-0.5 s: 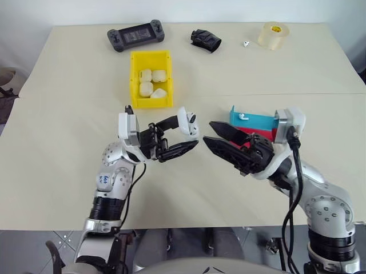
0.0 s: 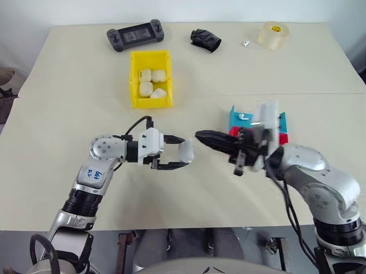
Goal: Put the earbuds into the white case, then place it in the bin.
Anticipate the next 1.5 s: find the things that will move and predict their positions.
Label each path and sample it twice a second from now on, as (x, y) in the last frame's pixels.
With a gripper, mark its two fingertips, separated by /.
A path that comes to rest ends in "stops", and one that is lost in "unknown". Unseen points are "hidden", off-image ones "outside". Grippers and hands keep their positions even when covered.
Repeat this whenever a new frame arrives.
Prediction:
white earbud case: (186, 151) (190, 147) (153, 79) (150, 62)
left gripper: (189, 163)/(185, 140) (193, 159)/(189, 136) (163, 88)/(146, 73) (161, 69)/(141, 58)
right gripper: (195, 134)/(196, 135) (197, 147)/(197, 148) (234, 151)/(242, 138) (233, 146)/(252, 126)

